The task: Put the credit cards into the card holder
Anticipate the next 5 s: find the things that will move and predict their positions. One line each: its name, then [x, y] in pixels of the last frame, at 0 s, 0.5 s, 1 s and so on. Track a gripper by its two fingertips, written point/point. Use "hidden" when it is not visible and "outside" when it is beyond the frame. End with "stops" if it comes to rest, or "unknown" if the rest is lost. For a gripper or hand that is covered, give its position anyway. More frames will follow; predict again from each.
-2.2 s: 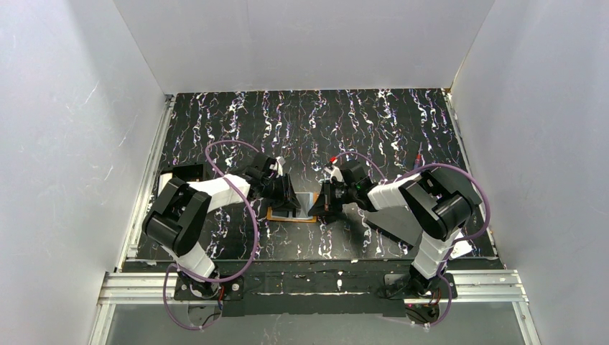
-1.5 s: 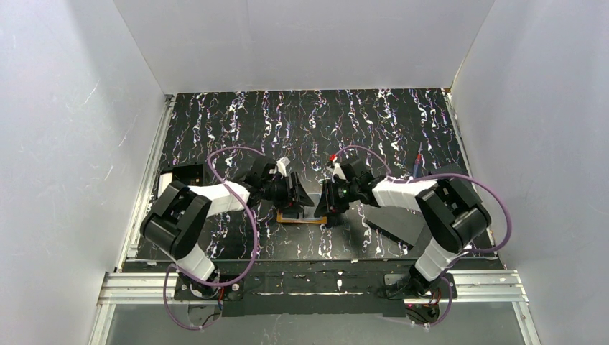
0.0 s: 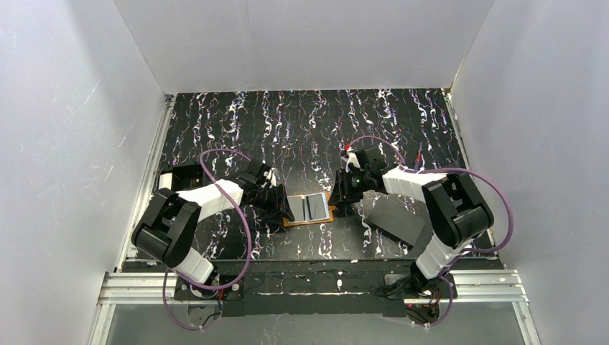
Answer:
orange card holder: [308, 209] [308, 208] [305, 207] [298, 207] [296, 210] [296, 212] [296, 211] [294, 211] [297, 208] [300, 204] [303, 202]
robot's left gripper: [285, 222]/[293, 220] [286, 222]/[295, 220] [288, 221]/[296, 219] [281, 223]/[293, 220] [268, 221]/[283, 216] [267, 216]/[281, 208] [277, 212]/[286, 207] [280, 204]/[289, 200] [275, 213]/[284, 206] [270, 211]/[280, 202] [261, 210]/[273, 199]
robot's right gripper: [329, 203]/[336, 203] [334, 202]/[335, 202] [326, 193]/[326, 193] [307, 198]/[307, 198] [299, 202]/[299, 202] [287, 208]/[293, 209] [293, 210]/[297, 209] [292, 210]/[295, 209] [291, 225]/[303, 211] [290, 227]/[306, 206] [284, 217]/[298, 206]

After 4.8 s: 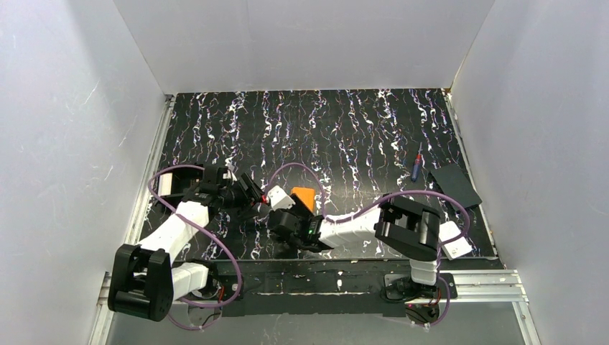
orange card holder: [303, 202] [303, 204] [301, 206] [318, 200] [319, 200] [314, 200] [303, 200] [293, 204] stops
robot's left gripper: [260, 211]/[271, 201] [259, 211]/[270, 201] [270, 214]/[278, 206] [292, 223]/[301, 214] [308, 216]/[311, 214] [308, 212]/[308, 212] [292, 203]/[292, 203] [300, 206]/[300, 206] [297, 212]/[306, 211] [290, 202]/[293, 200] [293, 211]/[295, 211]
robot's right gripper: [289, 215]/[300, 206] [298, 205]/[298, 205] [308, 201]/[308, 201] [327, 196]/[327, 196] [327, 196]/[327, 196] [327, 197]/[327, 197] [303, 200]/[303, 200] [303, 207]/[309, 213] [312, 208]/[324, 205] [308, 204]/[315, 190] [304, 212]/[308, 198]

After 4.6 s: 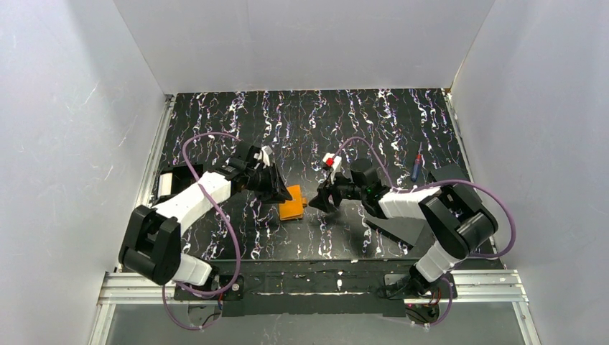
robot's left gripper: [287, 200]/[292, 199] [294, 210]/[296, 209] [290, 214]/[291, 213] [287, 216]/[287, 216] [285, 220]/[286, 220] [285, 221]/[285, 220] [284, 222]/[285, 222] [285, 221]/[286, 221] [287, 224]/[288, 224] [290, 210]/[292, 210] [294, 210]/[296, 209]
robot's right gripper: [309, 203]/[317, 190] [304, 212]/[309, 198] [301, 212]/[304, 197] [300, 211]/[304, 195] [301, 212]/[303, 193] [294, 210]/[293, 193] [294, 206]/[295, 204] [307, 205]/[308, 204] [312, 199]/[318, 196] [312, 204]/[326, 196] [311, 208]/[326, 196]

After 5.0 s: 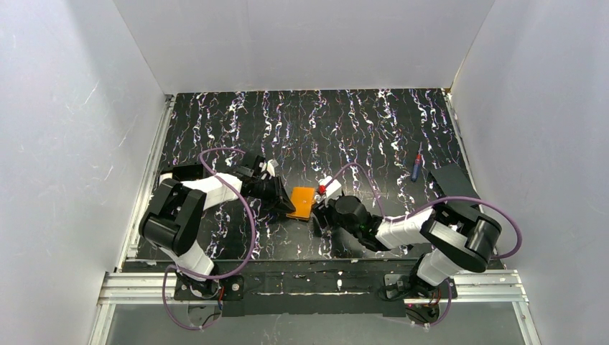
robot's left gripper: [293, 211]/[295, 210] [295, 209]/[296, 208] [295, 207]/[297, 206] [302, 191]/[304, 190] stops
robot's right gripper: [313, 210]/[328, 199] [313, 198]/[327, 190] [325, 193]/[335, 193] [318, 189]/[332, 186] [309, 189]/[320, 187] [305, 192]/[318, 187] [315, 188]/[321, 186] stops

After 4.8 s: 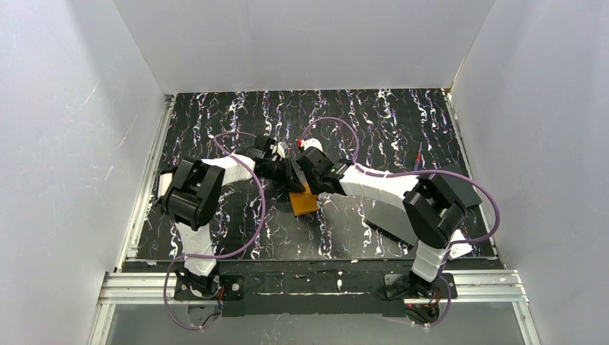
robot's left gripper: [303, 191]/[304, 191] [303, 191]/[304, 191] [303, 191]/[304, 191] [303, 191]/[304, 190] [294, 190]/[298, 188] [294, 200]/[296, 199] [295, 200]/[296, 200] [295, 201]/[296, 200] [295, 201]/[296, 200] [295, 203]/[296, 202] [287, 202]/[288, 201]
robot's right gripper: [315, 186]/[319, 184] [317, 188]/[318, 187] [314, 191]/[314, 191] [308, 194]/[308, 194] [308, 192]/[308, 192] [307, 193]/[307, 193] [306, 194]/[306, 194] [305, 194]/[305, 194] [304, 195]/[304, 195] [296, 190]/[296, 190] [291, 191]/[291, 191]

